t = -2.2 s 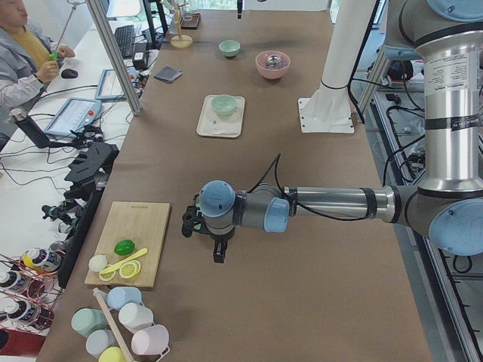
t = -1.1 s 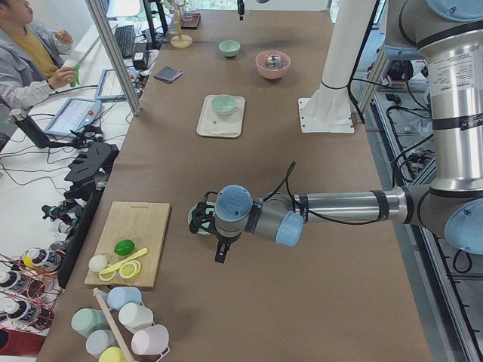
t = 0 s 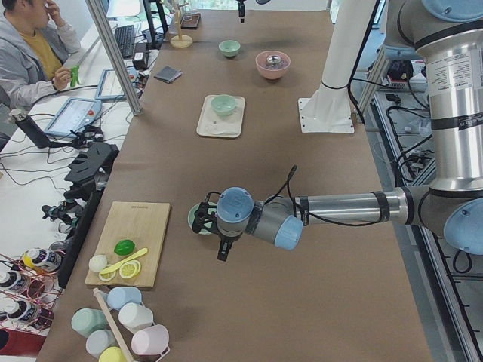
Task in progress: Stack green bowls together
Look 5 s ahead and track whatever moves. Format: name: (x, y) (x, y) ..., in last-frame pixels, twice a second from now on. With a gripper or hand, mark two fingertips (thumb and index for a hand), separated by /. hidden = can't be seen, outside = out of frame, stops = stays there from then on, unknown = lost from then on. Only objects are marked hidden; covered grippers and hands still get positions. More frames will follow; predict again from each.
green bowl: (229, 48) (229, 48) (229, 48) (229, 49) (229, 51) (227, 64) (224, 78) (221, 92) (222, 94) (223, 96) (224, 101)
hand on the right: (48, 10)/(47, 2) (49, 10)/(46, 2) (50, 10)/(46, 2) (51, 11)/(45, 3) (50, 14)/(43, 9) (50, 17)/(45, 11) (51, 20)/(46, 13) (51, 23)/(48, 15) stops
robot's left gripper: (224, 253)/(232, 228) (223, 252)/(229, 226) (221, 249)/(228, 223) (218, 245)/(224, 220) (217, 242)/(223, 217) (217, 239)/(222, 214) (215, 238)/(221, 214) (216, 238)/(222, 214) (216, 238)/(221, 214) (215, 239)/(221, 215) (217, 243)/(222, 219)
robot's right gripper: (242, 24)/(240, 19) (234, 33)/(232, 28) (228, 43)/(227, 37) (228, 49)/(228, 44) (228, 48)/(228, 47) (217, 53)/(218, 52) (220, 76)/(220, 76) (226, 91)/(227, 91) (229, 92)/(229, 92) (228, 93)/(229, 92) (220, 73)/(228, 71)

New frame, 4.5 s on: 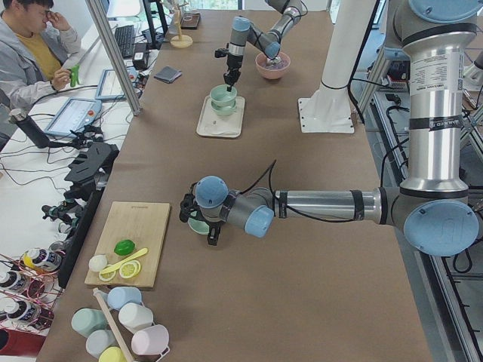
green bowl: (202, 219) (202, 219) (204, 220) (204, 216) (203, 208) (202, 200) (214, 152) (226, 103) (222, 97) (218, 91) (217, 90)
green bowl: (223, 105) (223, 105) (223, 105) (223, 105) (223, 105) (223, 105) (224, 104) (224, 104) (222, 100) (219, 95) (219, 94)
robot's left gripper: (215, 239)/(221, 215) (217, 243)/(222, 219) (215, 238)/(217, 217) (212, 238)/(214, 221) (209, 237)/(210, 227) (206, 215)/(206, 214) (222, 147)/(222, 146) (234, 113)/(233, 112) (233, 104)/(233, 103) (229, 96)/(228, 96) (222, 92)/(222, 92)
robot's right gripper: (228, 93)/(229, 92) (220, 74)/(228, 72) (219, 52)/(227, 50) (220, 49)/(227, 45) (222, 43)/(227, 38) (224, 33)/(227, 28) (229, 28)/(231, 23) (234, 26)/(235, 20) stops

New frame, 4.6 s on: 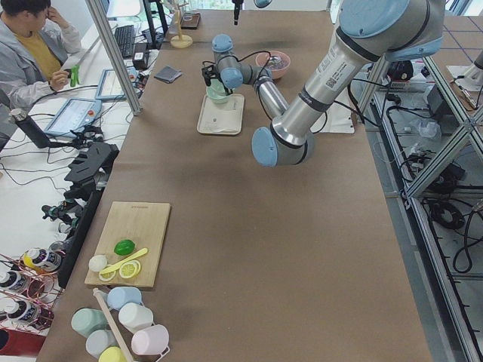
hand on the left: (65, 71)/(69, 74) (65, 71)/(69, 74) (66, 71)/(70, 74) (66, 72)/(71, 75) (67, 72)/(71, 75) (72, 74)/(78, 76) stops
hand on the right: (49, 17)/(48, 9) (49, 17)/(47, 9) (49, 17)/(47, 9) (48, 17)/(47, 9) (47, 18)/(45, 11) (50, 28)/(45, 23) (59, 43)/(58, 41) (70, 60)/(77, 63) (75, 62)/(84, 67) stops
robot's left gripper: (227, 95)/(227, 94) (220, 92)/(220, 91) (217, 93)/(216, 88) (217, 103)/(214, 88) (211, 142)/(215, 125) (212, 212)/(224, 192) (218, 244)/(228, 220) (221, 253)/(230, 228) (224, 261)/(232, 235) (223, 267)/(232, 242) (225, 268)/(233, 243)

